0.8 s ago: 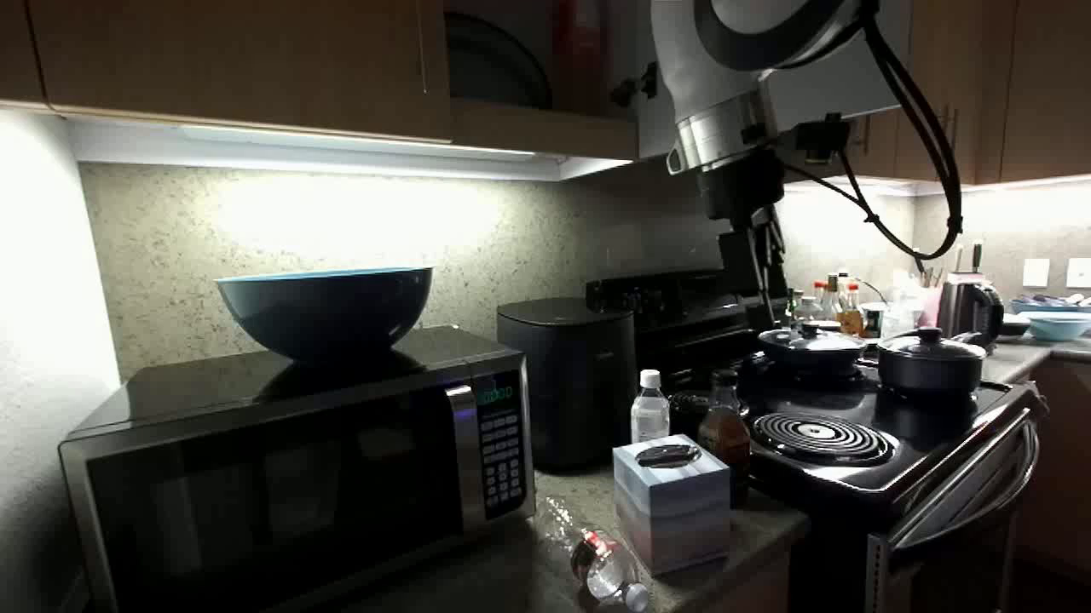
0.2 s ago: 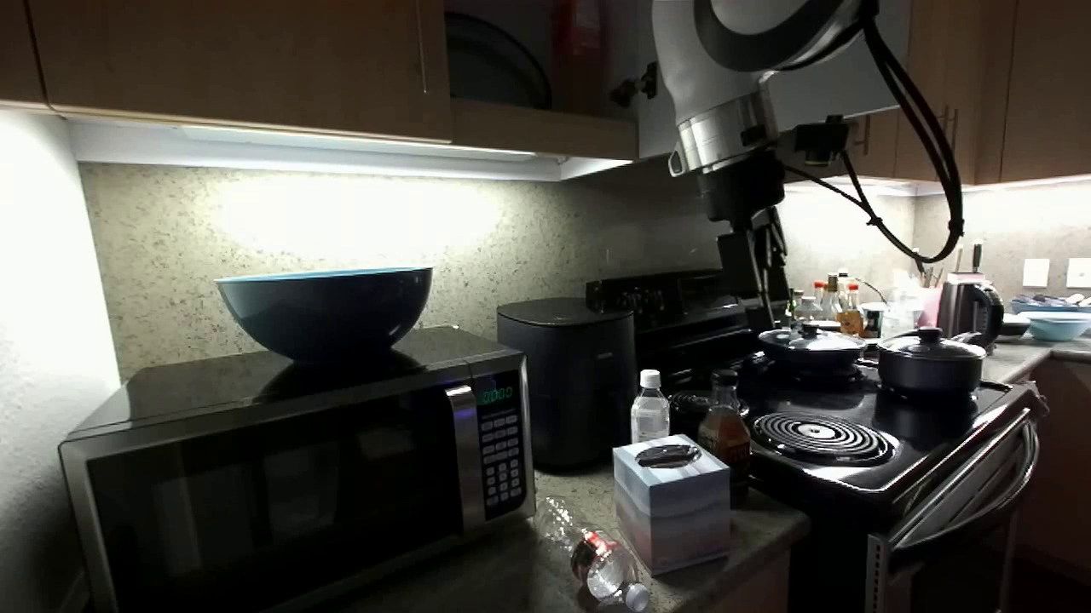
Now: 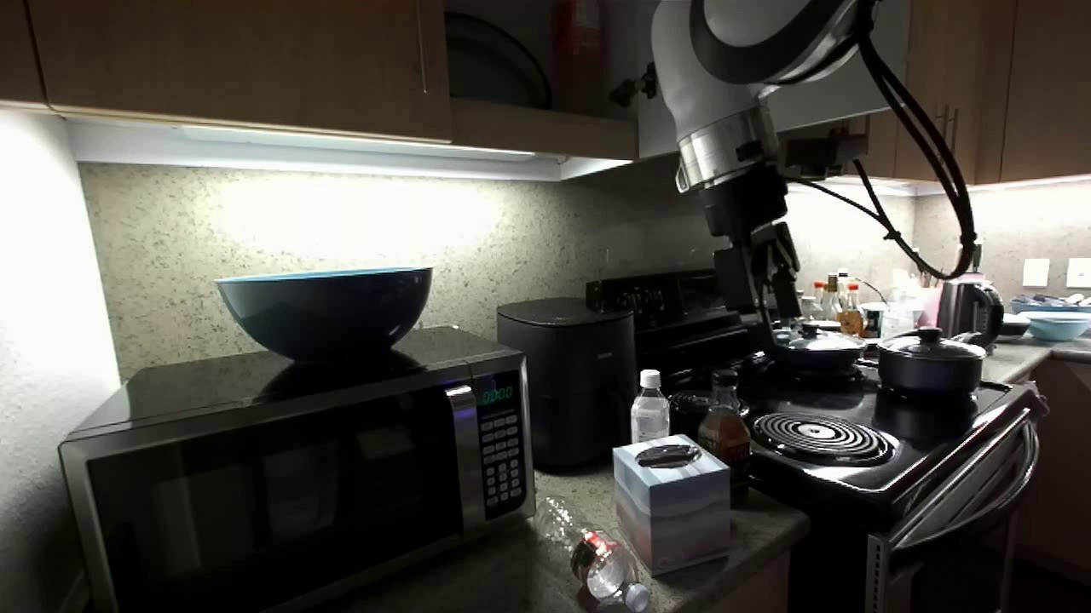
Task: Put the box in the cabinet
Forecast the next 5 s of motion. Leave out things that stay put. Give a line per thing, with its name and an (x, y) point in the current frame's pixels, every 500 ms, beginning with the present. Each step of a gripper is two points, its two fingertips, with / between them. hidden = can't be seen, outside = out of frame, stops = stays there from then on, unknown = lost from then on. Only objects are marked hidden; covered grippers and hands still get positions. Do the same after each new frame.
tissue box: (672, 502) (672, 502) (672, 502) (672, 502) (672, 502) (672, 502) (672, 502) (672, 502) (672, 502) (664, 487) (642, 454)
robot gripper: (762, 354)/(796, 332) (756, 385)/(829, 370) (761, 405)/(838, 385) (745, 469)/(825, 435) (738, 485)/(820, 447) (722, 473)/(798, 440) (700, 458)/(769, 429) (684, 459)/(750, 433) (672, 463)/(724, 444) (668, 452)/(703, 441) (659, 420)/(684, 417)

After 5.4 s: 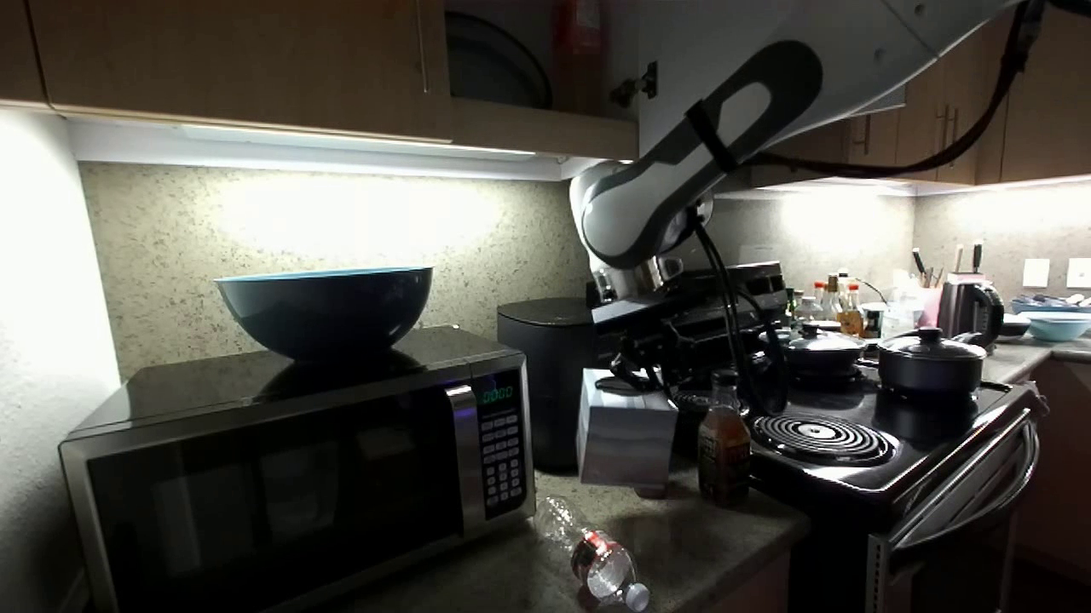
tissue box: (626, 427) (610, 341) (600, 266) (599, 241) (591, 171) (585, 101) (572, 43) (556, 33) (544, 70) stops
robot gripper: (653, 395)/(668, 397) (649, 314)/(661, 315) (648, 240)/(656, 242) (647, 217)/(655, 219) (634, 155)/(643, 157) (621, 74)/(631, 76) (609, 27)/(619, 29) outside (542, 46)/(551, 41) (532, 50)/(543, 41) (533, 66)/(563, 41)

